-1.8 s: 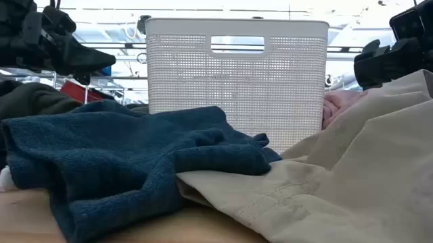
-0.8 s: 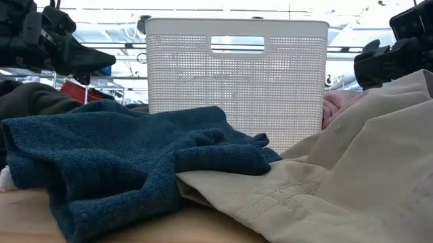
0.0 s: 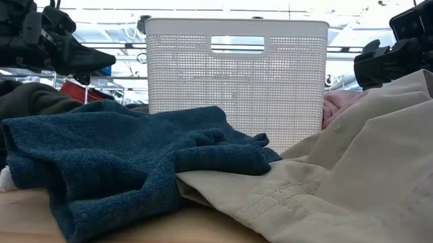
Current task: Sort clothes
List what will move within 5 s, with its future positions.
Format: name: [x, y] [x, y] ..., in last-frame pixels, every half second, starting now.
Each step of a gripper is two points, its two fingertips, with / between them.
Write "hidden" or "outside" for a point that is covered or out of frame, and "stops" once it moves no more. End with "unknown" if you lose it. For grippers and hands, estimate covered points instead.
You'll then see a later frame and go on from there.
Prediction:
right gripper: [383, 88]/[379, 84] [383, 88]/[379, 84] [383, 88]/[379, 84] [383, 88]/[379, 84] [383, 88]/[379, 84] [378, 78]/[375, 74] [365, 52]/[364, 48] [352, 27]/[354, 22] [352, 20]/[354, 16] [350, 24]/[353, 19] [350, 18]/[355, 12]

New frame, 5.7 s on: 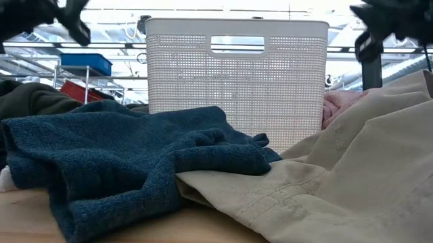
dark blue shorts: [129, 165] [129, 165] [129, 165] [129, 165] [129, 166] [131, 167] [136, 167] [152, 101] [143, 92] [183, 97] [167, 108]
left gripper: outside outside outside [73, 91]/[85, 65] [53, 118]/[73, 95] [37, 145]/[61, 127] [47, 145]/[62, 134] outside outside outside outside

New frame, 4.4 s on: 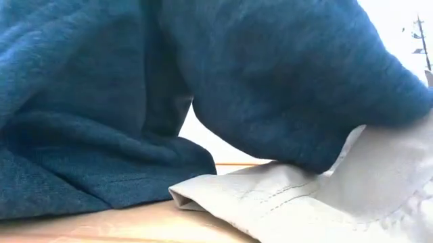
dark blue shorts: [186, 95] [169, 108] [159, 110] [174, 103] [195, 96] [204, 95] [203, 96] [200, 99] [199, 100] [199, 101] [194, 104]

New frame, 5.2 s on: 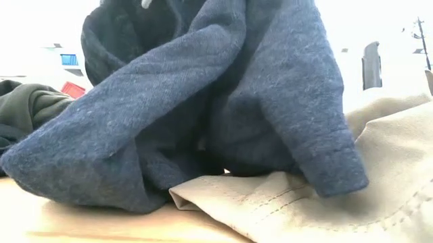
dark blue shorts: [191, 105] [195, 105] [200, 105] [205, 105] [210, 99] [215, 84] [202, 85] [179, 97] [166, 103] [160, 107] [154, 110]
left gripper: outside [111, 38]/[152, 10] [106, 54]/[146, 29] [97, 80]/[136, 61] [92, 96]/[130, 80] outside outside outside outside outside outside

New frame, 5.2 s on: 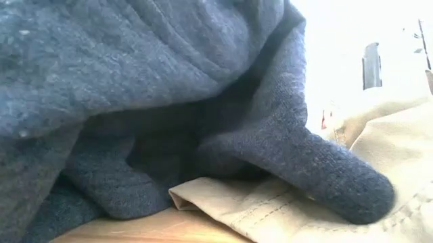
dark blue shorts: [152, 111] [144, 90] [110, 107] [94, 137] [99, 143] [104, 145] [105, 145] [105, 145] [105, 145] [107, 155] [111, 176]
left gripper: outside outside outside outside outside outside outside outside [49, 0]/[162, 26] [28, 66]/[188, 79] [11, 198]/[170, 161]
right gripper: outside outside outside outside [120, 64]/[157, 84] [158, 26]/[190, 42] outside outside outside outside outside

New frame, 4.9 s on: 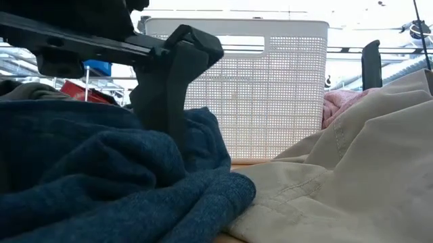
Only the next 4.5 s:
dark blue shorts: [112, 175] [108, 177] [105, 179] [87, 136] [112, 79] [174, 30] [211, 13] [220, 51] [229, 90] [224, 112]
left gripper: [3, 199]/[173, 162] [44, 192]/[155, 158] [82, 182]/[136, 156] [91, 111]/[118, 101] outside outside outside outside [216, 67]/[228, 65] [212, 82]/[232, 78]

